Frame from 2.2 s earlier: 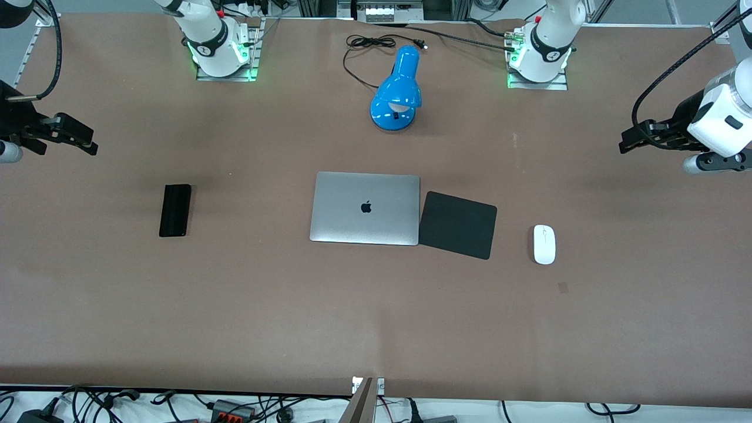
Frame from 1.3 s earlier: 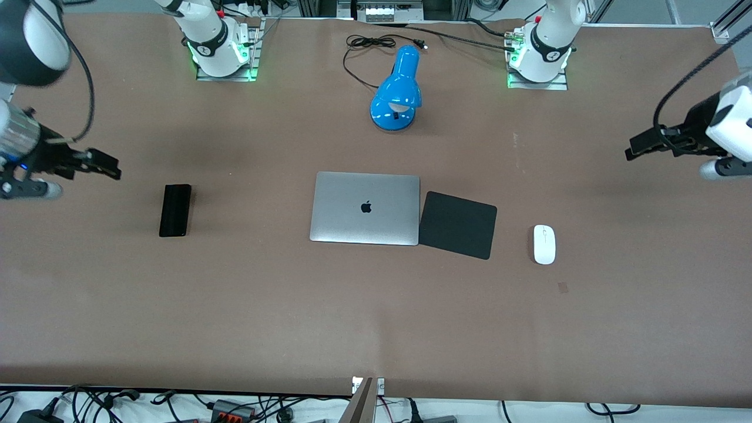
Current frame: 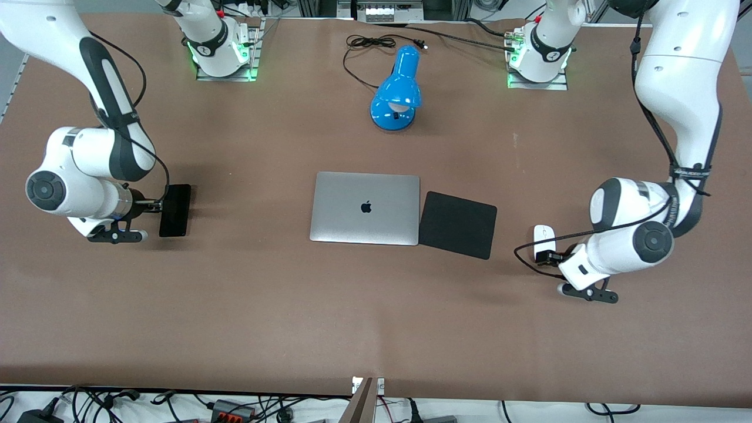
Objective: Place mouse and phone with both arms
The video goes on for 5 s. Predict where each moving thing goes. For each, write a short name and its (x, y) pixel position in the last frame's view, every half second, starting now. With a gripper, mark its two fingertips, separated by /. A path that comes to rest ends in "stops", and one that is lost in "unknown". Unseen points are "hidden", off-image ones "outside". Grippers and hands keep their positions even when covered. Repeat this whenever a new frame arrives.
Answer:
black phone: (175, 210) (175, 210) (175, 210) (175, 210) (178, 210) (182, 209) (186, 208) (217, 208) (252, 207) (277, 207) (285, 208)
white computer mouse: (544, 244) (544, 244) (544, 244) (544, 244) (544, 244) (544, 244) (544, 244) (521, 236) (493, 227) (477, 225) (470, 226)
robot's left gripper: (540, 263)/(572, 268) (532, 252)/(563, 258) (530, 248)/(560, 254) (529, 246)/(559, 252) (528, 244)/(558, 250) (528, 243)/(557, 249) (531, 244)/(552, 248) (529, 244)/(549, 248) (485, 228)/(506, 233) (466, 225)/(486, 229) (458, 224)/(478, 228)
robot's right gripper: (140, 208)/(172, 209) (151, 209)/(181, 209) (158, 212)/(187, 212) (160, 211)/(189, 211) (161, 211)/(189, 211) (164, 210)/(187, 210) (171, 209)/(196, 207) (219, 205)/(244, 207) (250, 205)/(274, 206) (262, 207)/(285, 209) (271, 208)/(294, 210)

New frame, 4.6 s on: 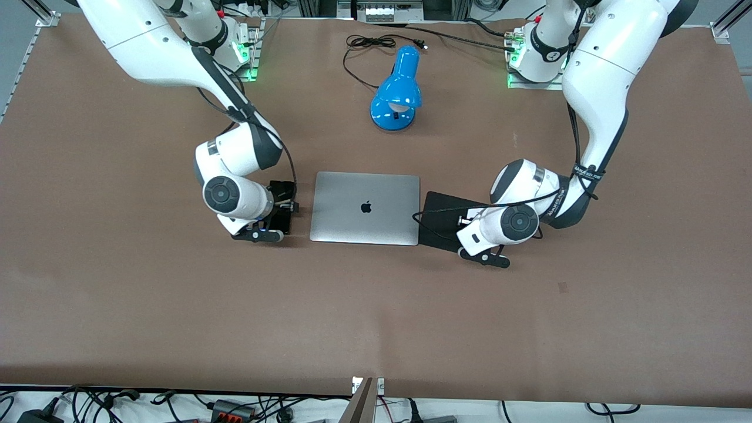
robot's left gripper: (464, 225)/(484, 229) (457, 225)/(477, 228) (454, 227)/(484, 232) (507, 238)/(541, 241) (565, 209)/(604, 208) (618, 155)/(665, 152) (588, 153)/(633, 151) (613, 148)/(658, 144) stops
robot's right gripper: (266, 207)/(290, 208) (271, 208)/(294, 210) (273, 207)/(296, 209) (270, 212)/(299, 215) (239, 217)/(274, 221) (161, 217)/(202, 221) (64, 217)/(111, 219) (18, 206)/(70, 207) (36, 181)/(85, 182) (45, 166)/(92, 167) (46, 159)/(93, 160)

